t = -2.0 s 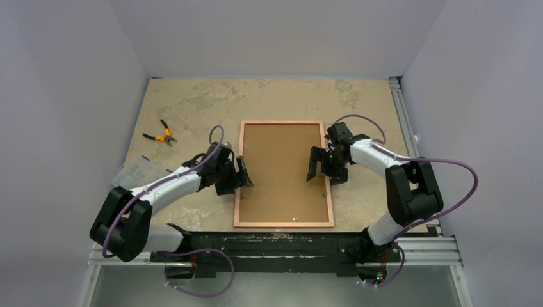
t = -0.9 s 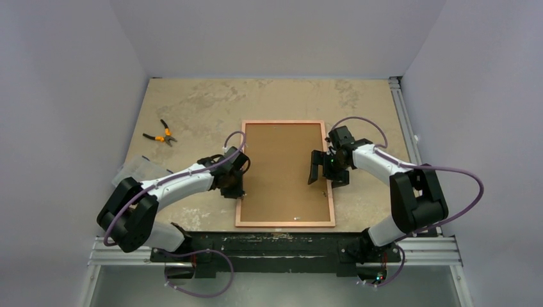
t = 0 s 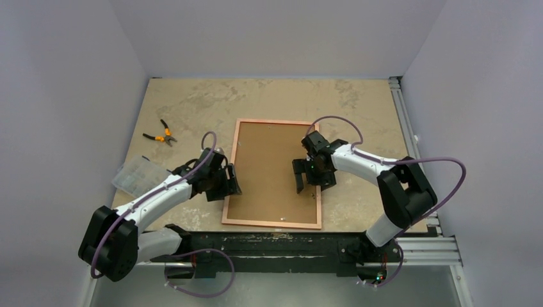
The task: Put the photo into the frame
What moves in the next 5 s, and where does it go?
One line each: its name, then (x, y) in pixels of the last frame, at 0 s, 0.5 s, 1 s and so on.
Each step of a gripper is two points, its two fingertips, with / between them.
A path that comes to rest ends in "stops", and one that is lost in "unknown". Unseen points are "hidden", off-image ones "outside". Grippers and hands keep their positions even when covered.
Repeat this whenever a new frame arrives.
red picture frame with brown backing: (274, 173) (274, 173) (274, 173) (274, 173) (274, 173) (275, 172) (282, 175) (289, 177) stops
robot's left gripper: (226, 197)/(240, 193) (225, 198)/(240, 194) (225, 199)/(240, 195) (225, 200)/(240, 195) (227, 199)/(240, 194) (227, 199)/(241, 194) (236, 200)/(245, 198) (238, 197)/(252, 192) (241, 159)/(255, 155) stops
robot's right gripper: (299, 191)/(320, 189) (311, 197)/(320, 196) (310, 197)/(325, 195) (305, 165)/(327, 167) (306, 156)/(318, 157) (315, 155)/(316, 155) (322, 155)/(322, 155) (311, 157)/(331, 159) stops

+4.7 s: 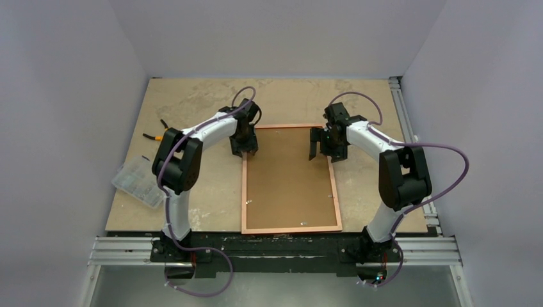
red picture frame with brown backing: (289, 177) (289, 177) (289, 177) (289, 177) (289, 177) (296, 176) (299, 175) (299, 174) stops
robot's left gripper: (243, 156)/(253, 154) (241, 154)/(253, 151) (245, 150)/(247, 149) (240, 157)/(250, 153) (244, 172)/(254, 165) (265, 142)/(276, 136) (246, 167)/(259, 162) (240, 196)/(253, 190) (253, 182)/(264, 176) (258, 150)/(271, 146) (233, 193)/(245, 188)
robot's right gripper: (310, 159)/(329, 161) (310, 159)/(329, 162) (310, 159)/(329, 162) (310, 160)/(329, 162) (311, 161)/(329, 163) (295, 186)/(311, 188) (294, 189)/(313, 192) (328, 176)/(347, 186) (320, 193)/(339, 200) (292, 212)/(311, 217) (281, 210)/(300, 212)

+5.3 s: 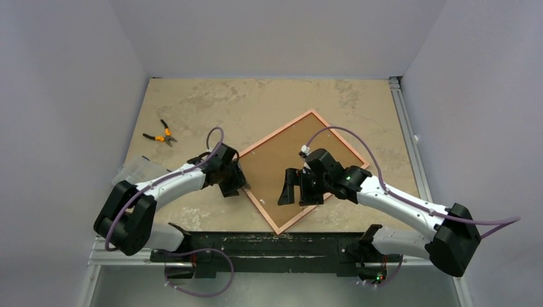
red picture frame with brown backing: (298, 170) (300, 170) (298, 169) (296, 169) (296, 171) (288, 177) stops
robot's left gripper: (240, 193)/(249, 187) (246, 178)/(247, 178) (234, 166)/(245, 163) (231, 192)/(250, 182) (242, 191)/(260, 183) (228, 197)/(250, 190) (227, 190)/(243, 188) (231, 189)/(231, 189) (226, 191)/(241, 186) (221, 194)/(237, 188) (220, 194)/(235, 189)
robot's right gripper: (279, 202)/(298, 204) (285, 189)/(305, 191) (335, 165)/(355, 177) (350, 164)/(368, 179) (342, 170)/(358, 183) (334, 186)/(349, 201) (334, 182)/(349, 198) (334, 180)/(350, 195) (337, 168)/(354, 181) (327, 169)/(344, 177) (333, 166)/(346, 171)

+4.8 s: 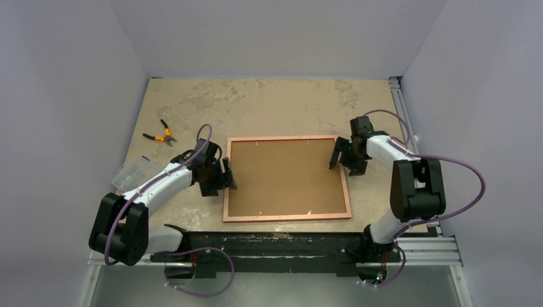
red picture frame with brown backing: (285, 177) (283, 176) (282, 176) (282, 175) (273, 174) (267, 173) (266, 170) (262, 163) (260, 162) (258, 157) (255, 152)
robot's left gripper: (220, 194)/(235, 188) (220, 195)/(235, 189) (220, 195)/(235, 189) (209, 180)/(228, 175) (224, 179)/(244, 179) (244, 185)/(263, 195) (259, 186)/(276, 206) (268, 189)/(282, 210) (264, 187)/(276, 201) (261, 191)/(265, 194) (259, 188)/(264, 191)
robot's right gripper: (331, 167)/(348, 174) (337, 167)/(340, 168) (336, 167)/(338, 168) (327, 174)/(341, 178) (311, 179)/(325, 182) (319, 198)/(325, 199) (320, 192)/(321, 192) (318, 182)/(319, 182) (317, 181)/(318, 181) (312, 176)/(314, 177) (301, 167)/(315, 173)

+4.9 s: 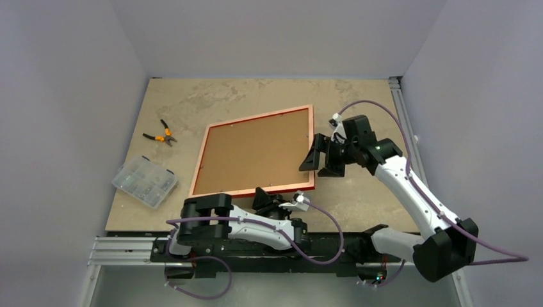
red picture frame with brown backing: (255, 153) (255, 151) (253, 150) (251, 152) (250, 158) (249, 161) (249, 162) (246, 159) (239, 152) (243, 138) (263, 122)
robot's left gripper: (259, 188)/(264, 191) (259, 188)/(264, 190) (255, 186)/(261, 188) (249, 188)/(255, 191) (239, 193)/(245, 197) (243, 194)/(247, 199) (243, 195)/(248, 199) (241, 188)/(255, 199) (244, 180)/(269, 195) (251, 168)/(278, 181) (250, 174)/(275, 185)
robot's right gripper: (301, 168)/(316, 173) (297, 170)/(301, 176) (310, 142)/(326, 147) (318, 135)/(336, 116) (314, 175)/(317, 150) (307, 193)/(305, 172) (284, 200)/(282, 194) (282, 193)/(281, 188) (282, 178)/(282, 173) (285, 157)/(287, 152) (303, 130)/(306, 128)

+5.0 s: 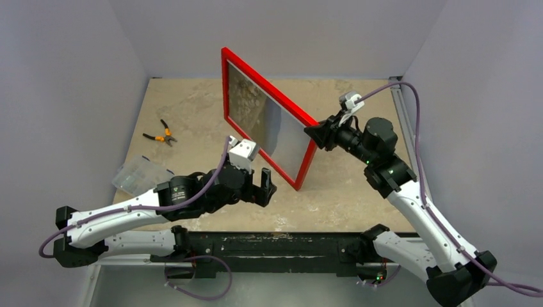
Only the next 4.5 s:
red picture frame with brown backing: (266, 120) (257, 128) (251, 151) (253, 156) (255, 161) (255, 161) (257, 169) (258, 173) stops
robot's left gripper: (250, 176)/(275, 186) (252, 187)/(277, 197) (256, 196)/(280, 207) (264, 204)/(287, 215) (264, 205)/(286, 215) (268, 207)/(286, 215) (285, 202)/(301, 210) (302, 193)/(321, 202) (256, 161)/(276, 163) (234, 168)/(256, 168)
robot's right gripper: (305, 129)/(308, 126) (308, 139)/(310, 138) (308, 159)/(310, 159) (312, 164)/(320, 165) (315, 153)/(334, 153) (303, 178)/(320, 183) (296, 166)/(312, 175) (310, 150)/(327, 159) (303, 183)/(321, 185) (305, 188)/(315, 189)

